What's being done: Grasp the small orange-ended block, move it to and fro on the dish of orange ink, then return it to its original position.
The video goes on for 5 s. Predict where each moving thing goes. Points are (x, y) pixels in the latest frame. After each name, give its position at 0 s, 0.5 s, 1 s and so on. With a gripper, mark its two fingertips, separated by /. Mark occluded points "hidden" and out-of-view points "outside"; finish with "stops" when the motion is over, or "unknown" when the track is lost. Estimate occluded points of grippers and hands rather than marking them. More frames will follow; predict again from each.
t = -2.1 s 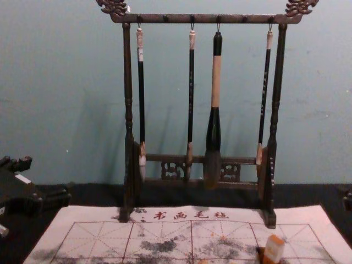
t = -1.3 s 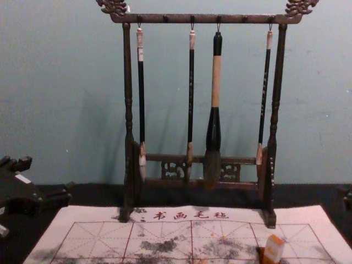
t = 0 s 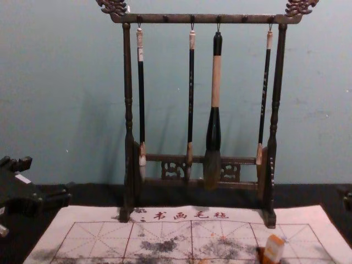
orange ink block with pale wrapped end: (272, 257) (272, 257) (272, 257) (272, 257) (272, 257) (272, 257) (272, 257) (272, 254) (272, 250) (272, 246) (274, 213)
robot's right gripper: (342, 190)/outside (339, 212)/outside outside/(341, 247) outside/(300, 237) (246, 255)/(284, 231) (243, 257)/(281, 233) (246, 253)/(276, 235) (256, 248)/(269, 239) (262, 246)/(267, 242) (262, 235)/(267, 232) (263, 198)/(268, 195)

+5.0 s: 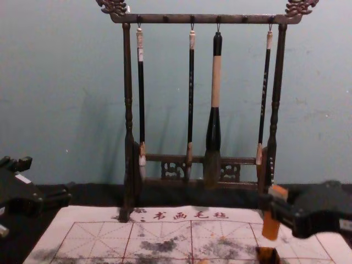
orange ink block with pale wrapped end: (274, 213) (234, 224) (201, 236) (196, 251) (192, 253) (191, 252) (199, 252) (208, 258) (200, 263) (183, 262) (185, 254)
robot's right gripper: (263, 198)/(268, 195) (215, 192)/(219, 188) (189, 224)/(193, 220) (184, 241)/(188, 237) (180, 241)/(184, 237) (179, 241)/(184, 237) (188, 241)/(193, 237) (199, 248)/(203, 244) (189, 260)/(193, 256) (167, 261)/(172, 256) (172, 244)/(176, 240)

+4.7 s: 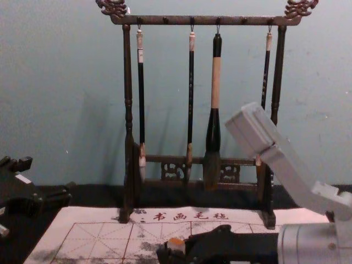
orange ink block with pale wrapped end: (176, 261) (191, 250) (204, 249) (211, 257) (199, 263) (181, 261) (183, 254) (197, 251) (202, 256) (205, 262) (187, 263)
robot's right gripper: (164, 255)/(168, 251) (179, 239)/(183, 235) (193, 236)/(197, 232) (200, 245)/(204, 241) (188, 259)/(193, 255) (168, 256)/(172, 252) (169, 243)/(173, 239) (185, 237)/(189, 233) (201, 241)/(206, 237) (197, 254)/(202, 250) (173, 258)/(178, 253)

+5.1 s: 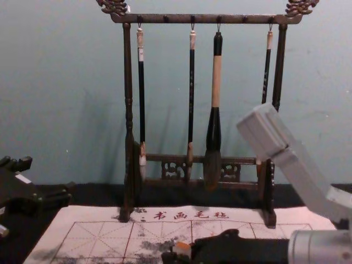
orange ink block with pale wrapped end: (182, 263) (182, 250) (191, 247) (192, 243) (210, 191) (267, 185) (284, 222) (281, 232) (278, 234) (276, 240) (274, 245)
robot's right gripper: (169, 257)/(173, 252) (170, 239)/(174, 235) (179, 233)/(184, 230) (179, 232)/(184, 228) (200, 175)/(205, 172) (258, 167)/(263, 165) (273, 204)/(279, 201) (271, 217)/(276, 215) (267, 216)/(272, 213) (265, 222)/(271, 220) (263, 235)/(268, 232)

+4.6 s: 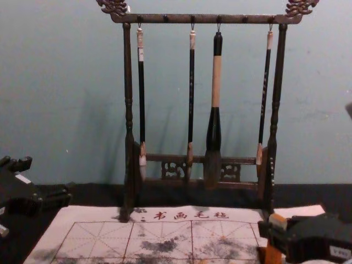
orange ink block with pale wrapped end: (275, 242) (274, 246) (273, 250) (272, 254) (271, 257) (279, 259) stops
robot's right gripper: (265, 225)/(270, 222) (263, 237)/(268, 234) (262, 240)/(267, 237) (261, 240)/(268, 236) (251, 245)/(274, 231) (244, 250)/(282, 227) (244, 243)/(281, 220) (291, 164)/(337, 148) (309, 220)/outside (310, 215)/outside (310, 213)/outside

